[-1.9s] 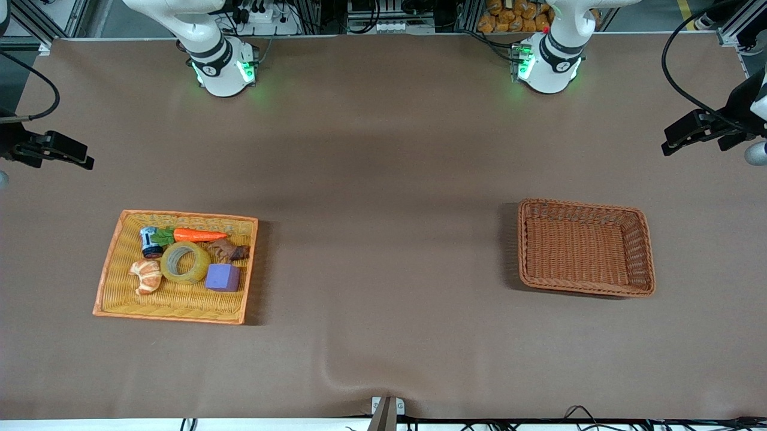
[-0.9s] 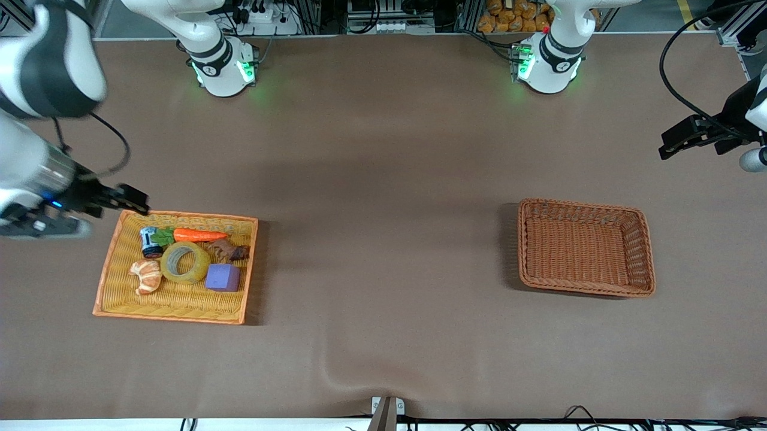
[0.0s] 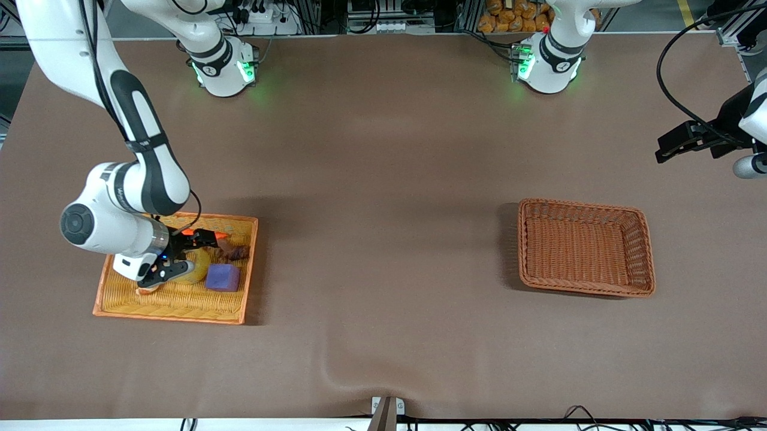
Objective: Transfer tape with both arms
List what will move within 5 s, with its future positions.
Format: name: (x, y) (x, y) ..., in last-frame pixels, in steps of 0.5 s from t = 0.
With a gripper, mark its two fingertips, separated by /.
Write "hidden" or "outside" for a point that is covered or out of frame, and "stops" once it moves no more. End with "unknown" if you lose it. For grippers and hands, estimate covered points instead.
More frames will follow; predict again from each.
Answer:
yellow tape roll: (185, 262) (184, 264) (183, 265) (226, 261) (293, 252) (361, 244) (372, 243) stops
robot's left gripper: (659, 159)/(710, 154) (659, 159)/(710, 154) (658, 161)/(709, 156) (658, 161)/(708, 156) (657, 162)/(708, 157) (657, 162)/(707, 157) (657, 162)/(707, 157) (645, 169)/(695, 166) (588, 195)/(635, 190) (524, 217)/(566, 209) (465, 230)/(502, 218)
robot's right gripper: (184, 256)/(213, 244) (186, 262)/(212, 252) (195, 261)/(202, 258) (165, 249)/(174, 246) (295, 244)/(304, 242) (378, 241)/(386, 240) (374, 241)/(396, 241) (294, 244)/(334, 247) (176, 215)/(219, 219) (64, 202)/(112, 200) (18, 164)/(66, 163)

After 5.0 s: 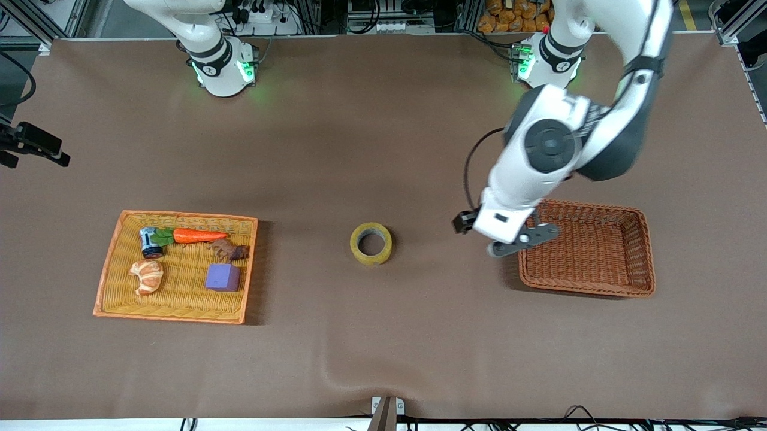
yellow tape roll: (372, 243) (372, 243) (372, 243) (372, 243) (373, 250) (400, 262) (448, 265) (511, 260) (560, 252) (572, 247) (574, 246)
robot's left gripper: (465, 230)/(502, 218) (405, 241)/(438, 231) (368, 247)/(398, 241) (365, 244)/(393, 239) (383, 252)/(390, 252) (410, 260)/(418, 260) (461, 275)/(470, 275) (529, 262)/(538, 261) (582, 256)/(591, 256) (588, 249)/(597, 249) (597, 259)/(631, 264)
robot's right gripper: (18, 164)/(66, 162) (22, 163)/(70, 161) (25, 164)/(73, 162) (25, 164)/(73, 162) (26, 166)/(74, 163) (26, 167)/(75, 164) (26, 167)/(75, 164) (27, 167)/(75, 165) (28, 166)/(75, 166) (31, 166)/(78, 167) (34, 168)/(80, 169)

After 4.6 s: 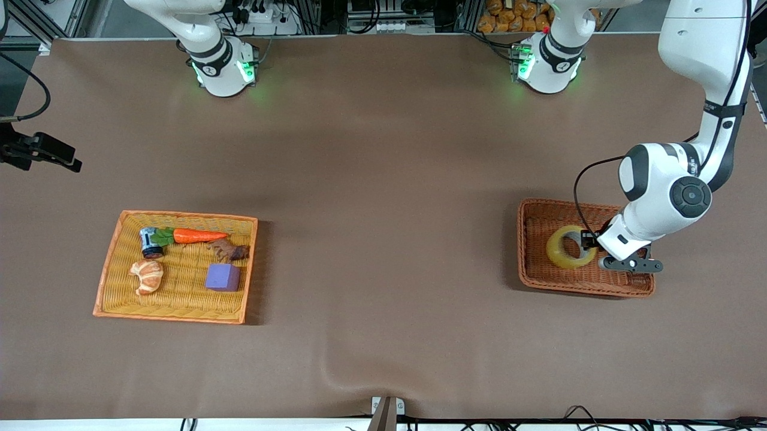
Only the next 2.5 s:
robot's left gripper: (586, 248)/(599, 249) (606, 261)/(644, 267) (660, 237)/(710, 238) (678, 184)/(730, 179) (680, 155)/(733, 150) (675, 156)/(729, 152)

